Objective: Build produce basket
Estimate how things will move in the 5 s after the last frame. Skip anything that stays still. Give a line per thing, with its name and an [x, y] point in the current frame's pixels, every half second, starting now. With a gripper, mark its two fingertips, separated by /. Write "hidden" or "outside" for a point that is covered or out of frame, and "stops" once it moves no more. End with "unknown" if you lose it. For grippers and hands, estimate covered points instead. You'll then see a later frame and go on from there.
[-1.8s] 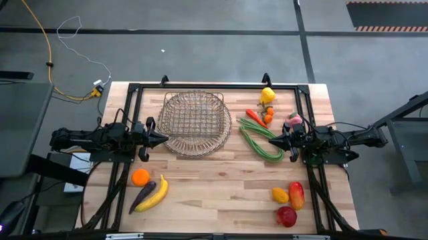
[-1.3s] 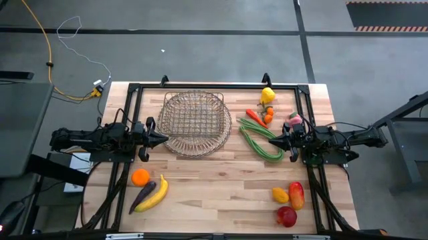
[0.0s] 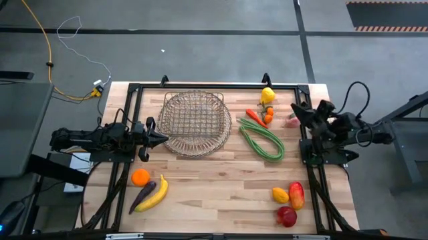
bundle of long green beans: [261, 139] [261, 139] [261, 139] [261, 139] [261, 139] [261, 139] [261, 139] [261, 139] [261, 139] [267, 138] [252, 127]
robot's left gripper: [168, 140]/[168, 140] [163, 131]/[163, 131] [163, 116]/[163, 116] [169, 116]/[169, 116] [169, 114]/[169, 115] [169, 112]/[169, 112] [169, 111]/[169, 111] [169, 111]/[169, 111] [169, 109]/[169, 110] [168, 107]/[168, 107] [167, 100]/[168, 102]
robot's right gripper: [289, 105]/[289, 105] [272, 104]/[272, 104] [271, 104]/[271, 104] [269, 108]/[269, 108] [260, 119]/[263, 115] [253, 133]/[260, 128] [249, 137]/[257, 133] [244, 139]/[252, 135] [245, 139]/[251, 136] [253, 138]/[254, 138] [249, 115]/[249, 115]

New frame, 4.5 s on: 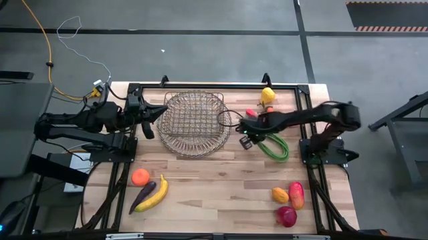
bundle of long green beans: [267, 138] [252, 127] [247, 113] [239, 105] [229, 106] [229, 104] [235, 98] [240, 93] [241, 90] [224, 87] [206, 84]
robot's left gripper: [168, 107]/[168, 107] [167, 100]/[168, 102] [194, 98]/[196, 110] [219, 99]/[219, 116] [232, 101]/[233, 117] [238, 112]/[237, 128] [243, 121]/[243, 137] [246, 122]/[248, 137] [245, 121]/[246, 126] [232, 111]/[232, 111] [196, 80]/[196, 80]
robot's right gripper: [253, 138]/[254, 138] [249, 115]/[249, 115] [247, 98]/[247, 98] [239, 86]/[239, 86] [226, 92]/[226, 92] [225, 85]/[225, 85] [238, 78]/[238, 78] [245, 74]/[245, 74] [246, 74]/[246, 73] [245, 65]/[245, 64] [213, 65]/[213, 65]

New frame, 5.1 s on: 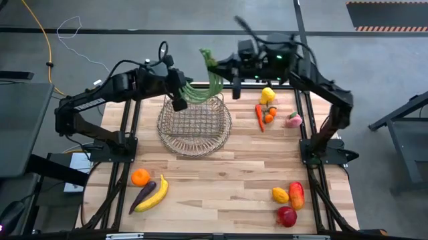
bundle of long green beans: [203, 83] [202, 95] [201, 106] [200, 113] [200, 114] [199, 115] [198, 117] stops
robot's left gripper: [191, 80]/[191, 80] [188, 94]/[188, 94] [188, 112]/[188, 112] [185, 124]/[185, 124] [184, 129]/[184, 129] [186, 124]/[186, 129] [183, 117]/[182, 128] [181, 112]/[181, 124] [192, 103]/[195, 114] [185, 89]/[189, 99] [185, 89]/[189, 99]
robot's right gripper: [209, 68]/[209, 68] [210, 93]/[210, 93] [209, 101]/[209, 101] [210, 100]/[211, 100] [213, 103]/[213, 103] [213, 103]/[213, 103] [212, 103]/[213, 103] [213, 103]/[213, 103] [214, 106]/[214, 105] [210, 109]/[216, 106] [203, 104]/[209, 101]

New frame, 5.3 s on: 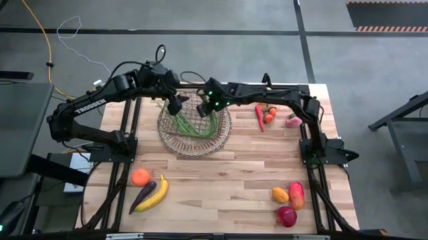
orange carrot: [259, 117] [259, 117] [259, 117] [259, 117] [259, 117] [259, 117] [259, 117] [259, 117] [259, 117] [258, 115] [251, 103]
robot's left gripper: [184, 87]/[189, 98] [183, 85]/[188, 96] [183, 84]/[188, 94] [192, 89]/[196, 98] [183, 98]/[183, 107] [181, 97]/[181, 106] [177, 96]/[177, 105] stops
robot's right gripper: [202, 110]/[208, 107] [197, 112]/[203, 108] [195, 111]/[200, 106] [218, 104]/[223, 97] [238, 104]/[242, 100] [245, 106]/[249, 102] [254, 115]/[262, 114] [254, 109]/[262, 109] [253, 111]/[260, 110] [256, 110]/[258, 110] [248, 91]/[250, 91]

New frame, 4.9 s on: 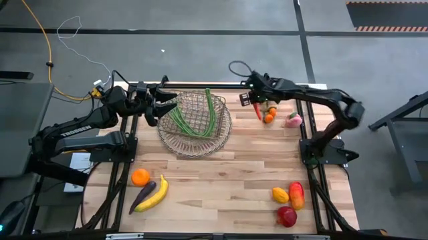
orange carrot: [256, 106] [231, 93] [214, 101] [211, 104] [211, 104] [211, 105] [204, 105] [198, 105] [194, 105] hidden hidden
robot's left gripper: [177, 95]/[177, 104] [180, 95]/[180, 104] [200, 100]/[200, 112] [216, 99]/[216, 113] [216, 103]/[216, 112] [216, 107]/[216, 109] [201, 95]/[201, 96] [191, 96]/[191, 98] [196, 113]/[195, 114] [192, 111]/[191, 113] [192, 109]/[191, 112]
robot's right gripper: [251, 97]/[253, 97] [228, 83]/[230, 82] [212, 96]/[213, 94] [210, 100]/[210, 97] [209, 101]/[210, 99] [209, 102]/[210, 99] [224, 95]/[227, 87] [229, 90]/[233, 82] stops

